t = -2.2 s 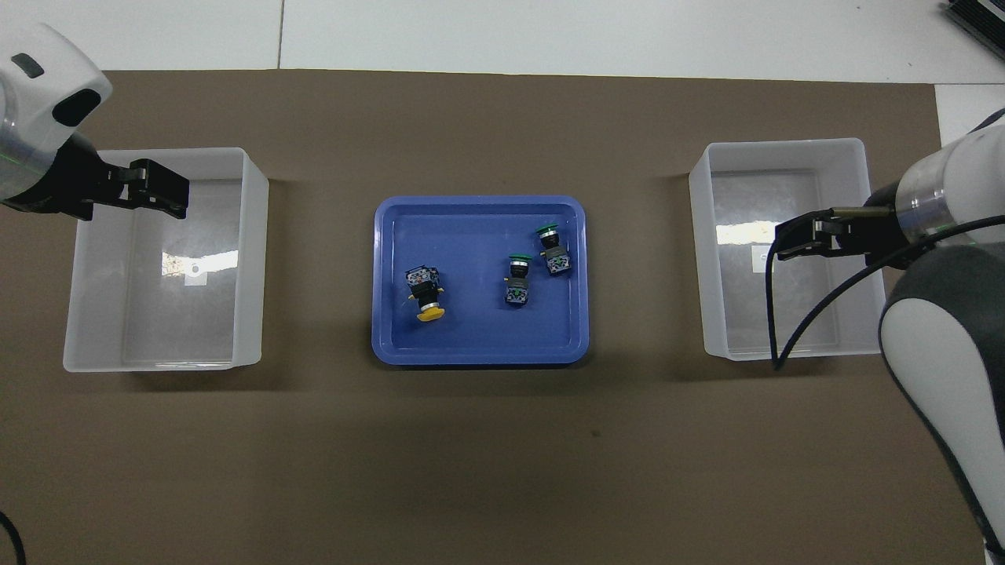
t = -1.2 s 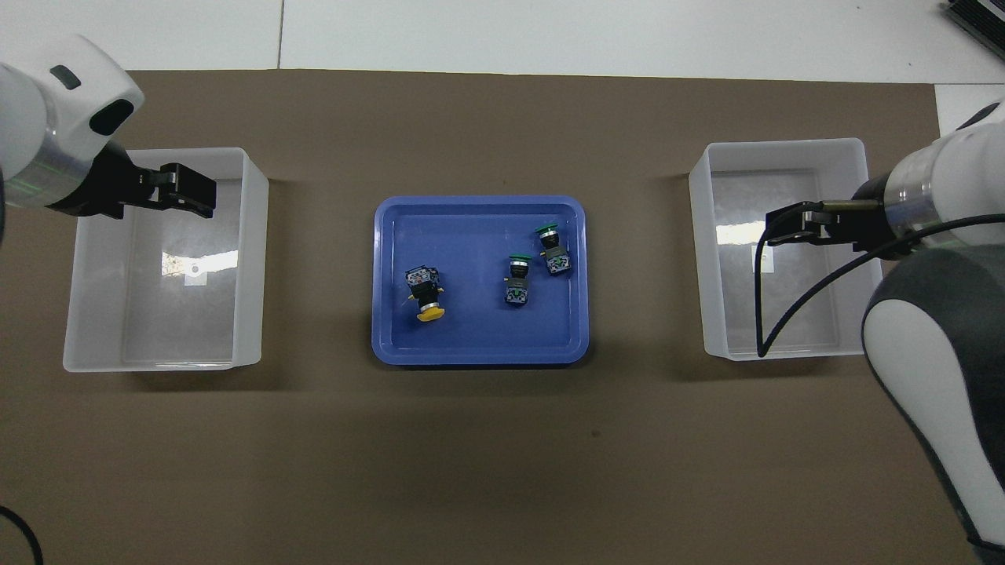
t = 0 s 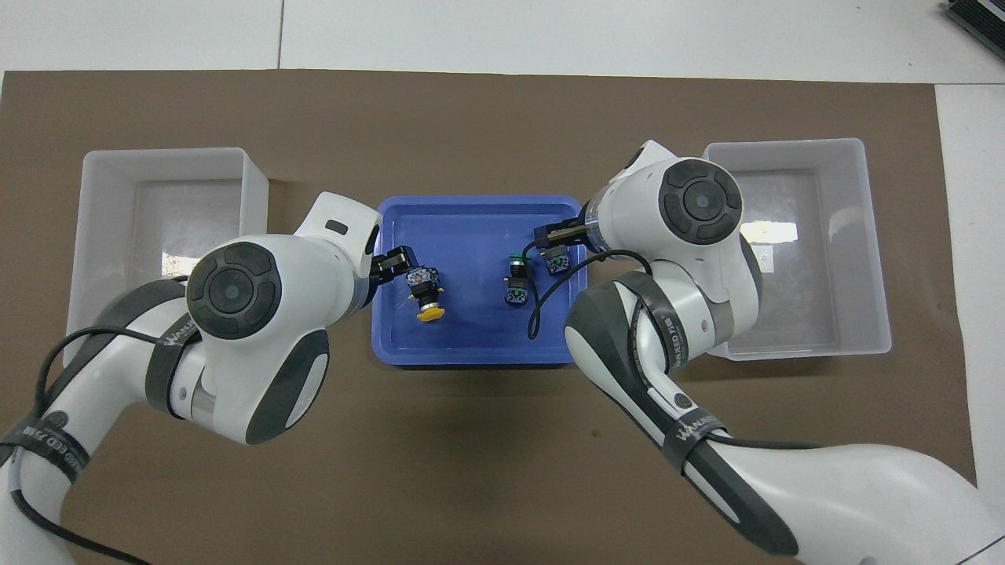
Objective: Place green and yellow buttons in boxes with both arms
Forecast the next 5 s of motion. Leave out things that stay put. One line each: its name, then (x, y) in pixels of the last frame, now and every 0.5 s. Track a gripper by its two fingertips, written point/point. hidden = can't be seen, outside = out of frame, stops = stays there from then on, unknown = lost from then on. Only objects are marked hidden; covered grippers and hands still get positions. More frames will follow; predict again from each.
yellow button: (426, 293) (426, 293) (427, 293) (430, 292) (432, 292) (415, 267) (276, 211) (221, 215) (195, 237) stops
green button: (553, 250) (553, 250) hidden (552, 248) (550, 245) (713, 199) (775, 213) (785, 220) (780, 225) hidden hidden
robot's left gripper: (398, 263)/(352, 283) (410, 269)/(367, 289) (440, 276)/(399, 296) (448, 284)/(412, 301) (441, 285)/(416, 297) (422, 260)/(397, 273) (291, 194)/(264, 209) (182, 203)/(152, 213) (192, 236)/(165, 244) (205, 237)/(179, 244) (189, 191)/(143, 201)
robot's right gripper: (605, 226)/(548, 237) (569, 238)/(523, 252) (567, 242)/(530, 254) (566, 249)/(534, 260) (590, 228)/(567, 234) (736, 205)/(710, 207) (796, 223)/(771, 224) (795, 229)/(771, 231) (816, 203)/(761, 207) (685, 206)/(623, 209) (561, 239)/(502, 255)

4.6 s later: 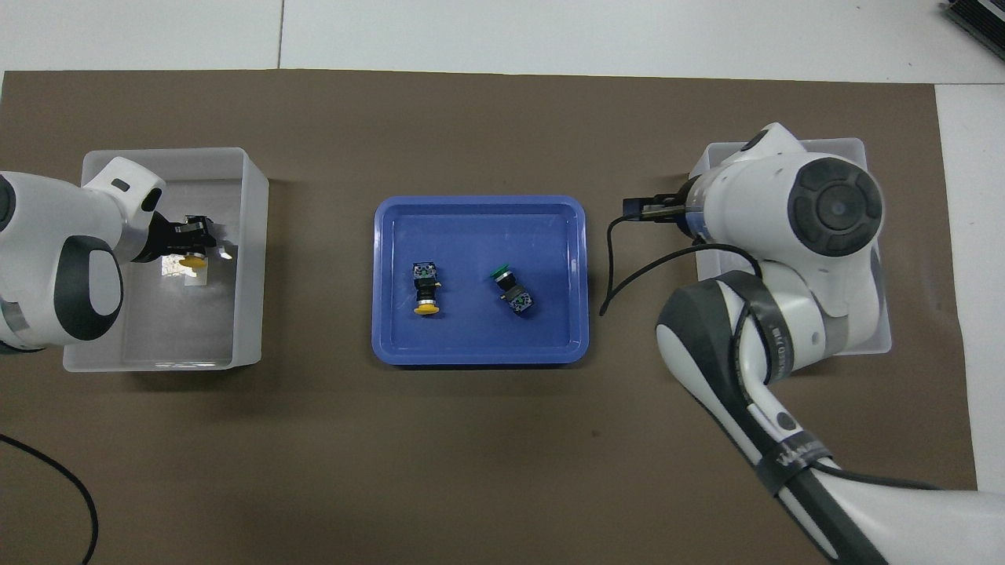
yellow button: (426, 289) (426, 289) (426, 289) (426, 289) (426, 289) (429, 289) (427, 276) (316, 202) (194, 192) (175, 228) (177, 243)
green button: (512, 289) (512, 289) (512, 289) (528, 279) (619, 234) (712, 213) (763, 212) (748, 222) stops
robot's left gripper: (206, 229)/(169, 239) (203, 178)/(156, 190) (316, 196)/(274, 210) (399, 246)/(362, 258) (445, 290)/(409, 299) (443, 292)/(413, 300) (432, 282)/(414, 287) (336, 208)/(317, 217) (205, 193)/(183, 199) (178, 235)/(157, 237) (185, 251)/(165, 253)
robot's right gripper: (652, 210)/(589, 215) (550, 247)/(495, 267) (536, 278)/(488, 306) (518, 289)/(498, 300) (611, 236)/(586, 245) (745, 220)/(718, 222) (775, 222)/(749, 222) (759, 226)/(731, 227) (777, 224)/(731, 224) (799, 235)/(733, 230) (859, 240)/(780, 232)

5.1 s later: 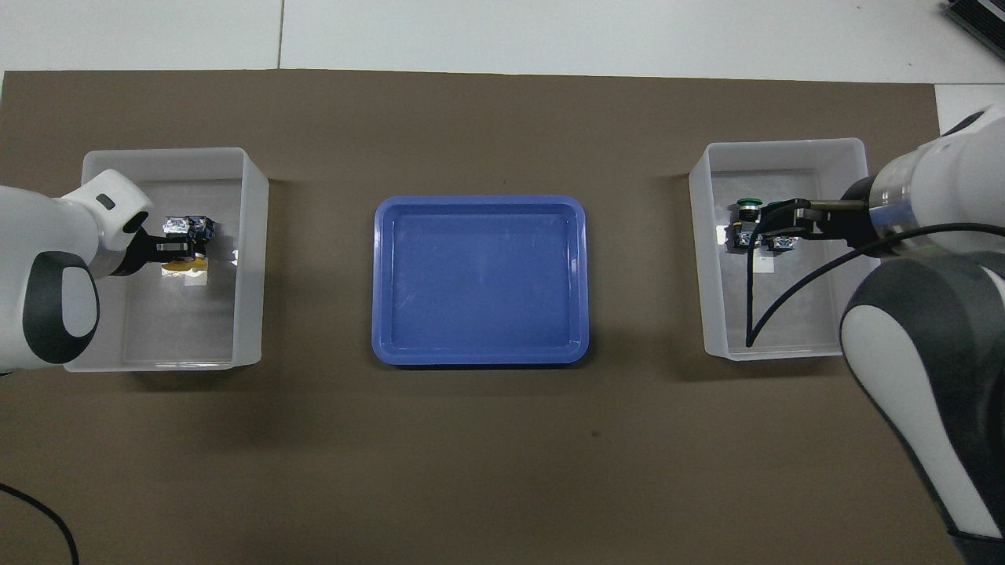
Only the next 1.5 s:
robot's left gripper: (187, 252)/(167, 253) (196, 250)/(162, 252) (166, 213)/(102, 217) (126, 200)/(51, 200)
robot's right gripper: (869, 242)/(788, 234) (877, 264)/(794, 257) stops

